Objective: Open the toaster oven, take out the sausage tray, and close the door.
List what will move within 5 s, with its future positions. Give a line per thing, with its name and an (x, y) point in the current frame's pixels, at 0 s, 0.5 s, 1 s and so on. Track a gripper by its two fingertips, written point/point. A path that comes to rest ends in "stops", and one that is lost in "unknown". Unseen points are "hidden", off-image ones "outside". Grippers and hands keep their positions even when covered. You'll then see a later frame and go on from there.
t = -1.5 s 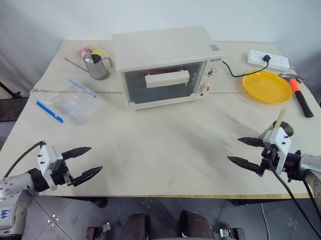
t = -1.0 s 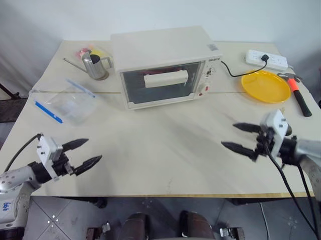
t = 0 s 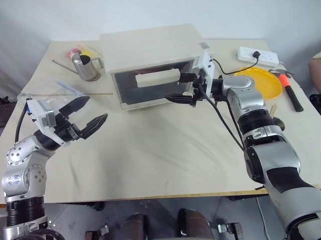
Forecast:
white toaster oven: (155, 65) (158, 65) (161, 65) (165, 65) (165, 66) (163, 66) (154, 66) (155, 66) (153, 66) (152, 65) (150, 64)
glass oven door with white handle: (154, 84) (157, 91) (161, 99) (166, 106) (165, 115) (163, 119) (157, 120) (158, 121) (157, 121) stops
metal baking tray: hidden hidden hidden (158, 74) (158, 74) (156, 74) (149, 75) (150, 75) (148, 75) stops
curved red sausage: hidden hidden hidden (174, 76) (173, 76) (172, 76) (165, 76) (166, 76) (164, 76) stops
long red sausage: hidden hidden hidden (151, 73) (151, 72) (149, 72) (142, 73) (143, 73) (141, 73) (140, 73) (138, 73)
short red sausage: hidden hidden hidden (163, 68) (162, 68) (160, 68) (153, 69) (154, 69) (152, 69) (152, 69) (150, 68)
left gripper: (90, 97)/(108, 114) (106, 98)/(117, 110) (121, 98)/(127, 105) (134, 101)/(135, 103) (140, 119)/(139, 121) (142, 122)/(141, 124) (120, 109)/(130, 118) (98, 101)/(118, 113) (99, 97)/(119, 108) (106, 89)/(125, 100) (113, 79)/(130, 91)
right gripper: (171, 77)/(165, 97) (174, 89)/(169, 110) (178, 100)/(172, 122) (184, 110)/(181, 134) (188, 93)/(182, 119) (175, 94)/(168, 107) (153, 88)/(150, 95) (147, 81)/(147, 86) (149, 79)/(149, 83) (147, 82)/(148, 85) (145, 84)/(145, 86)

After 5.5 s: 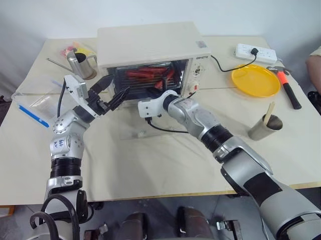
metal baking tray: (146, 76) (145, 74) (145, 74) (145, 74) (144, 74) (145, 79) (146, 86) (147, 85) (143, 95) (143, 104) (146, 110)
curved red sausage: (165, 79) (164, 76) (165, 76) (164, 76) (163, 76) (165, 82) (167, 88) (171, 85) (169, 93) (168, 99) (171, 103)
long red sausage: (140, 74) (138, 73) (139, 73) (138, 73) (138, 73) (139, 77) (141, 84) (139, 89) (137, 107) (139, 118) (142, 123)
short red sausage: (152, 70) (151, 68) (151, 68) (151, 68) (150, 68) (152, 73) (154, 79) (152, 74) (146, 94) (145, 108) (148, 113)
left gripper: (114, 74)/(130, 86) (113, 74)/(129, 86) (113, 74)/(129, 86) (112, 74)/(129, 86) (112, 73)/(129, 84) (112, 71)/(129, 83) (111, 72)/(128, 83) (106, 70)/(123, 82) (102, 75)/(119, 86) (102, 88)/(115, 97) (108, 105)/(111, 116)
right gripper: (146, 89)/(147, 91) (144, 77)/(146, 83) (146, 79)/(147, 84) (147, 82)/(147, 85) (146, 83)/(147, 85) (147, 88)/(148, 91) (150, 95)/(150, 98) (152, 95)/(152, 98) (151, 106)/(152, 109) (152, 115)/(153, 118) (155, 120)/(156, 123)

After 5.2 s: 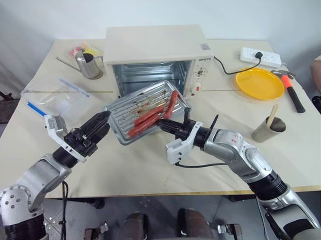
metal baking tray: (147, 112) (148, 112) (148, 116) (150, 122) (146, 122) (137, 125) (121, 130) (93, 136) (72, 140) (72, 143) (72, 146)
curved red sausage: (172, 104) (172, 104) (172, 108) (173, 111) (168, 112) (158, 112) (141, 112) (112, 114) (89, 115) (88, 119) (87, 122)
long red sausage: (143, 125) (144, 125) (145, 131) (145, 137) (144, 136) (139, 138) (123, 142) (93, 147) (73, 151) (73, 154) (73, 156)
short red sausage: (149, 116) (149, 115) (150, 121) (149, 123) (146, 122) (138, 125) (121, 130) (90, 136) (67, 141) (67, 144) (67, 147)
left gripper: (111, 112)/(110, 123) (120, 115)/(118, 124) (125, 122)/(123, 125) (128, 127)/(127, 130) (126, 128)/(125, 131) (119, 135)/(119, 138) (106, 144)/(107, 147) (82, 154)/(83, 157) (63, 160)/(64, 162) (63, 163)/(65, 165) (64, 166)/(66, 168)
right gripper: (156, 121)/(157, 125) (157, 121)/(158, 124) (158, 127)/(159, 130) (155, 126)/(159, 139) (157, 118)/(160, 145) (184, 105)/(189, 134) (208, 99)/(214, 125) (209, 109)/(213, 129) (202, 120)/(203, 133) (192, 123)/(192, 130) (182, 125)/(182, 128)

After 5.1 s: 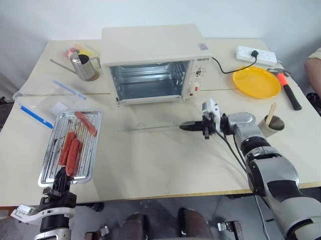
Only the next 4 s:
white toaster oven: (155, 64) (156, 63) (158, 63) (162, 63) (164, 63) (166, 62) (165, 62) (162, 61) (159, 61)
glass oven door with white handle: (151, 115) (151, 98) (153, 85) (156, 82) (158, 81) (159, 80) (159, 80) (156, 80) (153, 79)
metal baking tray: (72, 146) (87, 150) (104, 154) (127, 154) (149, 147) (163, 147) (166, 150) (164, 151) (162, 151)
curved red sausage: (86, 123) (104, 127) (123, 132) (147, 137) (171, 141) (184, 150) (187, 156) (184, 156) (183, 157)
long red sausage: (73, 157) (87, 160) (102, 163) (121, 162) (139, 153) (151, 151) (155, 153) (152, 154) (151, 155)
short red sausage: (67, 148) (82, 150) (99, 152) (119, 146) (144, 138) (161, 140) (165, 142) (163, 143) (161, 143)
left gripper: (64, 167)/(66, 169) (77, 169)/(79, 171) (91, 170)/(93, 173) (110, 165)/(110, 167) (128, 148)/(127, 151) (142, 142)/(140, 145) (134, 139)/(135, 144) (112, 132)/(119, 141) (104, 131)/(112, 149)
right gripper: (180, 125)/(180, 127) (181, 106)/(180, 110) (184, 93)/(184, 101) (203, 105)/(206, 124) (214, 115)/(218, 138) (217, 118)/(221, 142) (219, 121)/(222, 144) (218, 122)/(222, 145) (220, 126)/(223, 149)

